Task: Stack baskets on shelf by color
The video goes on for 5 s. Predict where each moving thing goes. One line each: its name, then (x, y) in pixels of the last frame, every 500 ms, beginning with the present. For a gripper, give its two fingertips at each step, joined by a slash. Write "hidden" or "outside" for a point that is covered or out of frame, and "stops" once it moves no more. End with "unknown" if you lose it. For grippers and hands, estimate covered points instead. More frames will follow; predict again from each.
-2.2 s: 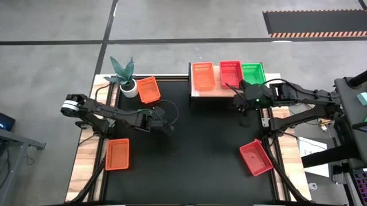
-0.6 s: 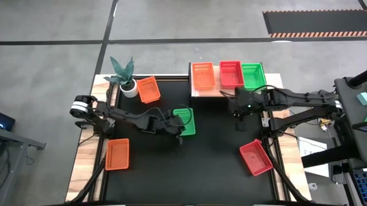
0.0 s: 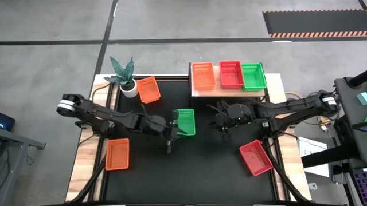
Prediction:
green basket: (184, 122) (184, 122) (184, 122) (184, 123) (183, 124) (183, 125) (183, 125) (183, 125) (188, 123) (205, 107) (232, 82)
left gripper: (188, 132)/(187, 134) (180, 128)/(180, 129) (171, 125)/(171, 127) (168, 125)/(168, 126) (166, 125)/(166, 126) (163, 125)/(163, 126) (161, 124)/(161, 125) (160, 123)/(160, 125) stops
right gripper: (210, 122)/(210, 126) (196, 125)/(198, 133) (187, 126)/(190, 135) (185, 128)/(187, 135) (186, 130)/(187, 133) (187, 130)/(188, 132) (187, 131)/(188, 133) (187, 132)/(188, 135) (192, 131)/(193, 133) (210, 116)/(210, 118) (235, 92)/(235, 94)

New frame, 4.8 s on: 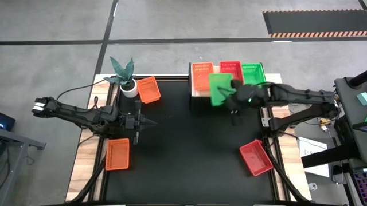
green basket: (221, 89) (244, 74) (254, 73) stops
right gripper: (226, 100)/(226, 102) (245, 83)/(245, 85) (252, 80)/(251, 82) (251, 78)/(250, 80) (250, 77)/(250, 80) (251, 77)/(250, 80) (253, 76)/(250, 81) (252, 77)/(248, 83) (250, 77)/(247, 83) (248, 77)/(245, 83) (241, 89)/(240, 94)

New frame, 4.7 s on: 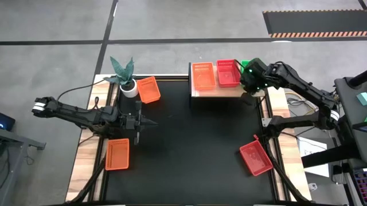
left gripper: (159, 123)/(159, 125) (162, 123)/(162, 125) (167, 122)/(167, 123) (174, 120)/(174, 122) (176, 116)/(176, 119) (161, 99)/(162, 106) (153, 92)/(155, 102) (151, 92)/(153, 100) (151, 94)/(152, 99) (151, 96)/(152, 99) (154, 100)/(155, 102)
right gripper: (247, 77)/(244, 83) (238, 96)/(237, 102) (231, 109)/(232, 113) (231, 114)/(232, 116) (242, 113)/(242, 115) stops

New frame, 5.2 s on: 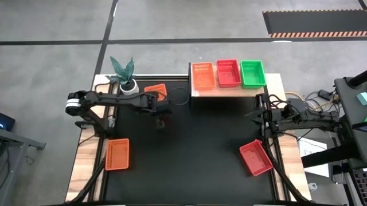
orange basket: (157, 97) (179, 92) (196, 76) (201, 67) (201, 69) (200, 70) (200, 70) (202, 75) stops
left gripper: (158, 103)/(159, 105) (177, 101)/(177, 104) (194, 85)/(194, 88) (201, 77)/(202, 80) (202, 78)/(203, 80) (202, 78)/(203, 80) (202, 77)/(203, 81) (199, 74)/(203, 83) (198, 91)/(199, 101) (194, 120)/(192, 131) (178, 143)/(173, 153)
right gripper: (244, 115)/(244, 117) (244, 115)/(244, 117) (244, 115)/(244, 117) (243, 116)/(243, 117) (243, 116)/(243, 117) (243, 116)/(243, 117) (243, 116)/(243, 117) (243, 116)/(243, 117) (242, 116)/(242, 118) (239, 117)/(239, 119) (234, 118)/(234, 120)

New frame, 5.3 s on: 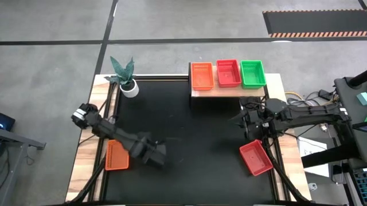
orange basket: (118, 154) (118, 154) (118, 154) (118, 154) (126, 156) (148, 155) (177, 127) (193, 94) (204, 68) stops
left gripper: (158, 153)/(150, 161) (133, 165)/(122, 170) (123, 164)/(113, 168) (119, 163)/(114, 165) (126, 164)/(123, 166) (147, 162)/(145, 163) (175, 137)/(175, 139) (192, 105)/(191, 107) (203, 78)/(203, 81) (202, 75)/(203, 77) (202, 74)/(203, 78)

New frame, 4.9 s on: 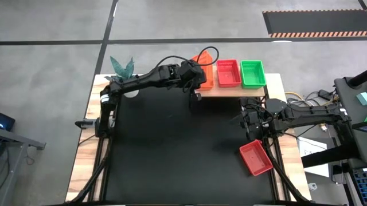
orange basket: (202, 68) (202, 74) stops
left gripper: (202, 75)/(203, 77) (200, 72)/(204, 81) (205, 82)/(206, 92) (200, 97)/(200, 108) (195, 112)/(194, 123) (191, 124)/(190, 135) (192, 123)/(191, 132) stops
right gripper: (229, 118)/(231, 125) (229, 118)/(231, 125) (229, 118)/(231, 125) (226, 127)/(228, 133) (222, 135)/(226, 141) (222, 143)/(226, 149) (234, 152)/(241, 159) (247, 158)/(256, 164) (252, 161)/(259, 166) (252, 163)/(254, 165) (250, 164)/(252, 166)

